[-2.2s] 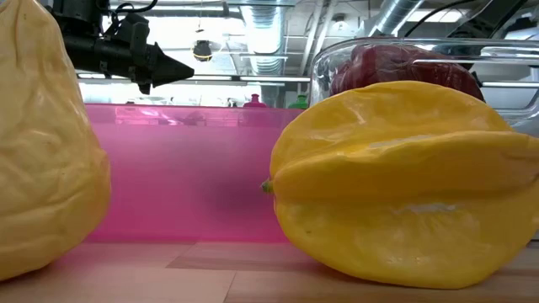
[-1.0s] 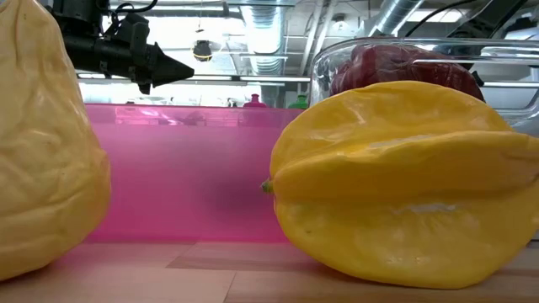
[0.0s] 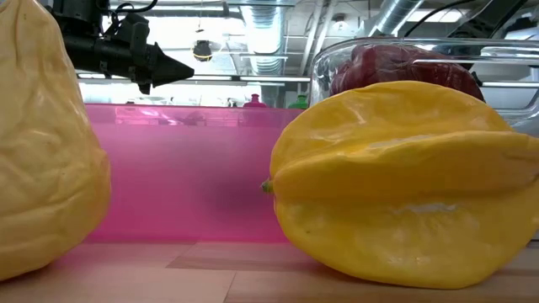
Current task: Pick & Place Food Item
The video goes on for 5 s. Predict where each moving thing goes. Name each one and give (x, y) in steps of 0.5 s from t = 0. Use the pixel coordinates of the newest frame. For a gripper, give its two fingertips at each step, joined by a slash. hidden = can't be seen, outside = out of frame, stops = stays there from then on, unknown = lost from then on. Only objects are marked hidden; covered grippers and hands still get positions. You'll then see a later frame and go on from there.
robot's right gripper: (411, 188)/(411, 188) (411, 187)/(411, 187) (408, 176)/(408, 176) (414, 179)/(414, 179) (414, 181)/(414, 181) (411, 182)/(411, 182) (414, 198)/(414, 198) (414, 198)/(414, 198) (418, 197)/(418, 197) (419, 160)/(419, 160) (405, 125)/(405, 125)

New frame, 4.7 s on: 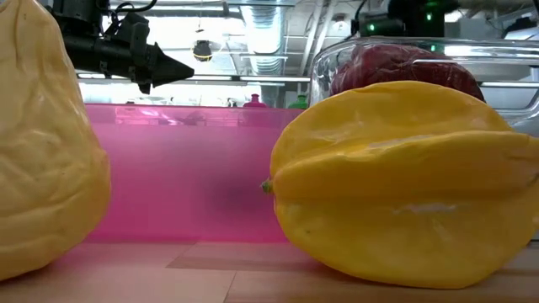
red-labelled tin can: hidden hidden hidden hidden hidden hidden hidden (381, 44) (336, 26) (270, 42) (213, 82)
robot's right gripper: (423, 140)/(423, 140) (403, 128)/(398, 126) (408, 154)/(383, 148) (413, 185)/(391, 183) (413, 189)/(404, 189) (421, 166)/(414, 166) (420, 115)/(417, 115) (368, 61)/(370, 66) (320, 35)/(324, 45) (250, 43)/(257, 58) (186, 84)/(195, 99)

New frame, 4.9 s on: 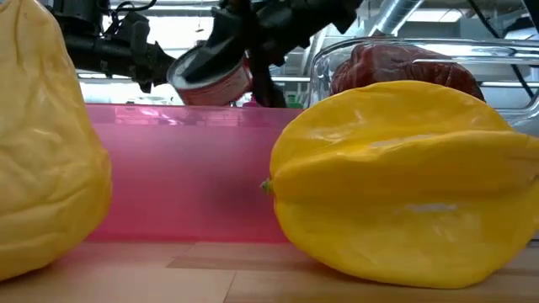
red-labelled tin can: (210, 77) (226, 106) hidden hidden hidden hidden hidden (125, 207) stops
robot's right gripper: (190, 73)/(199, 89) (206, 110)/(219, 126) (211, 108)/(232, 134) (246, 110)/(258, 122) (228, 86)/(234, 97) (234, 72)/(235, 73) (264, 26)/(264, 26) (270, 55)/(270, 55) (268, 82)/(268, 82) (263, 96)/(263, 96) (295, 84)/(295, 84)

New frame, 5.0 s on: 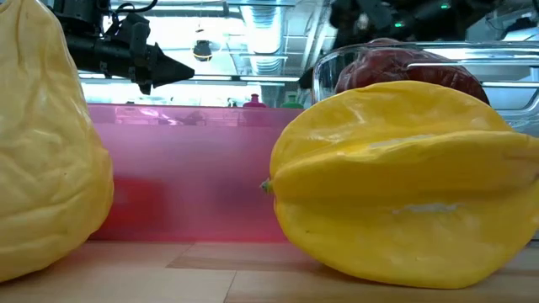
robot's left gripper: (193, 73)/(194, 71) (193, 73)/(194, 72) (193, 73)/(194, 72) (194, 57)/(194, 57) (170, 68)/(170, 68) (153, 58)/(153, 58) (88, 81)/(88, 81) outside outside outside outside
robot's right gripper: (295, 84)/(295, 84) (343, 89)/(343, 89) (354, 73)/(354, 73) (355, 67)/(355, 67) (356, 69)/(356, 69) (356, 71)/(356, 71) stops

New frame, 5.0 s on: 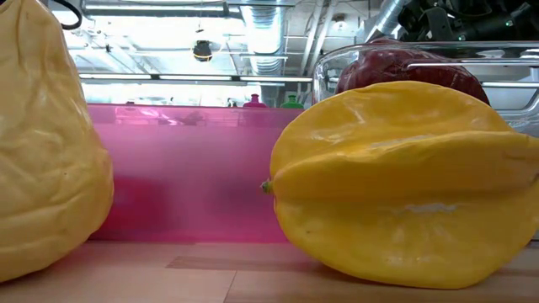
robot's left gripper: outside outside outside outside (16, 62)/(16, 62) (24, 49)/(24, 49) outside outside outside outside outside

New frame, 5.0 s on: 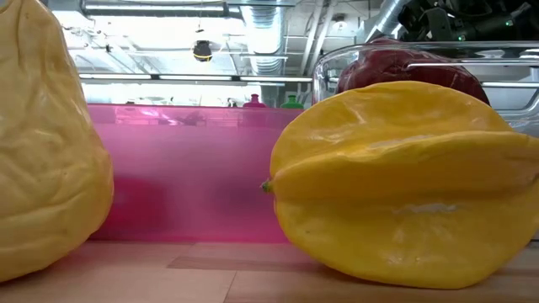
blue and red tin can: hidden hidden hidden hidden hidden hidden hidden hidden (101, 74) (183, 67) (223, 93)
robot's left gripper: outside outside outside outside outside outside outside outside (127, 94)/(136, 69) (209, 83)/(216, 61) (249, 114)/(257, 92)

